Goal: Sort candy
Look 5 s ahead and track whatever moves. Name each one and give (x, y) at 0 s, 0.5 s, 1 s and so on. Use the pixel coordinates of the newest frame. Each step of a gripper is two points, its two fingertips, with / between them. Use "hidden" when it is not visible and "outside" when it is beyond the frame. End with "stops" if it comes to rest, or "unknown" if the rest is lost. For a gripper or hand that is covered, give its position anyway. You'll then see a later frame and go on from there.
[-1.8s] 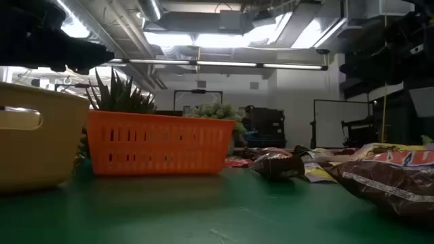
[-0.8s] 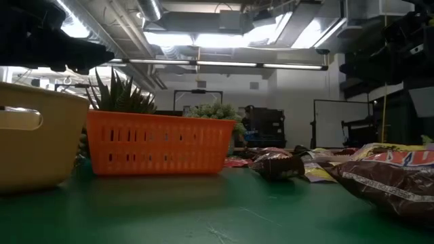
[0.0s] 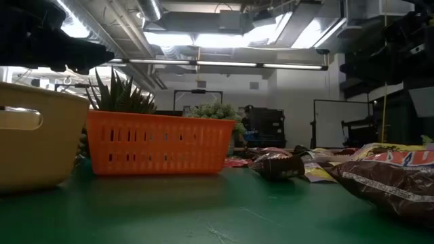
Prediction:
small yellow candy packet: hidden hidden hidden hidden hidden hidden hidden hidden (273, 94) (237, 58) (191, 58)
robot's right gripper: (341, 64)/(341, 64) (341, 63)/(341, 63) (343, 17)/(336, 35) (307, 60)/(315, 67) (303, 119)/(312, 121) (309, 140)/(318, 142) (312, 151)/(319, 153) (314, 151)/(315, 151) (289, 108)/(289, 108) (233, 44)/(233, 44) (188, 45)/(188, 45)

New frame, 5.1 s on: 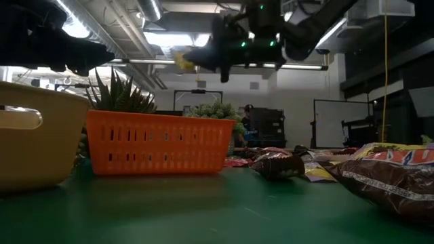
small yellow candy packet: (183, 61) (165, 78) (164, 89) (159, 93) hidden hidden hidden hidden hidden hidden hidden
robot's right gripper: (184, 50)/(184, 50) (168, 65)/(168, 65) (160, 54)/(167, 64) (160, 65)/(165, 76) (172, 97)/(178, 107) (190, 59)/(192, 71) (266, 85)/(264, 89) (280, 134)/(281, 132) (275, 144)/(277, 141) (285, 154)/(286, 151) (286, 159)/(286, 155)

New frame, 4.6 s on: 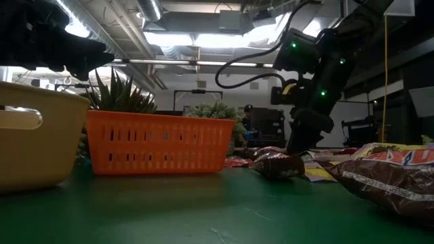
brown candy bar: (271, 152) (267, 149) (264, 145) (254, 130) (231, 98) (213, 70) (206, 55) (211, 62) (212, 64) (187, 73) (169, 125)
robot's left gripper: (113, 55)/(105, 47) (113, 55)/(105, 47) (113, 41)/(105, 29) (124, 27)/(116, 14) (166, 17)/(160, 8) (199, 27)/(197, 20) (202, 39)/(200, 33) (201, 42)/(200, 34) (201, 41)/(199, 27) stops
robot's right gripper: (286, 156)/(286, 152) (287, 160)/(286, 157) (279, 152)/(279, 152) (272, 132)/(271, 133) (244, 95)/(244, 97) (226, 61)/(224, 66) (218, 45)/(215, 50) (230, 56)/(228, 62) (231, 57)/(229, 63) (211, 62)/(209, 68) (193, 86)/(192, 92)

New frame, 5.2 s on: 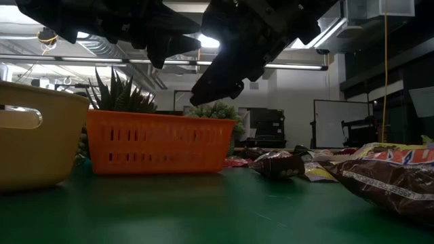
silver and orange candy packet: hidden hidden hidden hidden hidden (281, 155) (300, 131) (291, 82) (229, 43) (219, 31) (212, 23)
robot's left gripper: (200, 43)/(197, 29) (200, 44)/(197, 31) (200, 44)/(197, 31) (200, 44)/(197, 31) (200, 44)/(197, 30) (200, 44)/(197, 30) (200, 44)/(197, 30) (200, 39)/(196, 26) (201, 18)/(197, 14) (202, 19)/(199, 17) (202, 12)/(200, 8)
robot's right gripper: (194, 84)/(192, 94) (239, 85)/(230, 98) (281, 142)/(271, 137) (269, 147)/(262, 140) (271, 160)/(266, 156) (270, 154)/(269, 154) (301, 133)/(300, 133) (278, 75)/(278, 75) (219, 32)/(219, 33) (203, 7)/(203, 9) (202, 10)/(202, 11)

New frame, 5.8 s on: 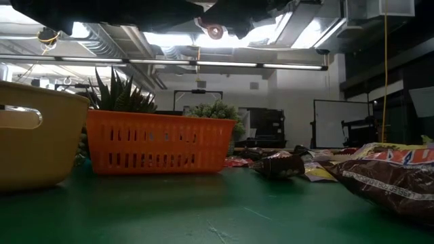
silver and orange candy packet: (212, 24) (211, 21) hidden (4, 32) (5, 73) hidden hidden hidden hidden hidden hidden
brown and red candy bar: (327, 155) (327, 155) (327, 155) (327, 155) (327, 155) (327, 155) (327, 155) (327, 155) (327, 155) (327, 155) (304, 135)
robot's left gripper: (201, 10)/(201, 10) (200, 6)/(200, 6) outside outside outside outside (48, 78)/(49, 50) (86, 67)/(83, 40) (91, 67)/(87, 41) stops
robot's right gripper: (202, 10)/(202, 12) outside/(211, 11) (270, 6)/(259, 22) (279, 36)/(269, 46) (286, 41)/(275, 51) (322, 81)/(308, 84) (329, 112)/(326, 113) (321, 127)/(338, 131) (305, 134)/(323, 139) (308, 159)/(326, 161) (301, 151)/(308, 152)

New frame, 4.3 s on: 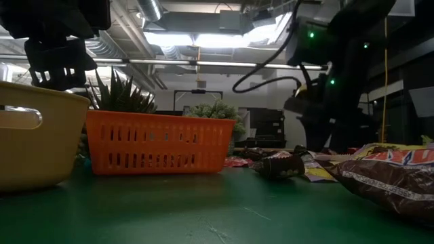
brown and red candy bar: (327, 155) (327, 155) (260, 97) (210, 65) (193, 76) (189, 84) (182, 94) (179, 135) (181, 149) stops
robot's left gripper: (91, 67)/(87, 41) (92, 67)/(88, 42) (98, 68)/(94, 44) (138, 59)/(136, 43) (154, 43)/(158, 34) (155, 42)/(159, 34) (155, 43)/(159, 34) (155, 43)/(159, 34) (155, 43)/(159, 35) (161, 49)/(166, 41) (164, 51)/(169, 43)
robot's right gripper: (309, 155)/(328, 157) (311, 159)/(320, 160) (261, 110)/(266, 113) (197, 37)/(197, 46) (185, 69)/(186, 77) (181, 81)/(182, 89) (176, 68)/(177, 80) (175, 60)/(178, 87) (205, 60)/(202, 89) (231, 101)/(225, 110) (265, 134)/(258, 128)

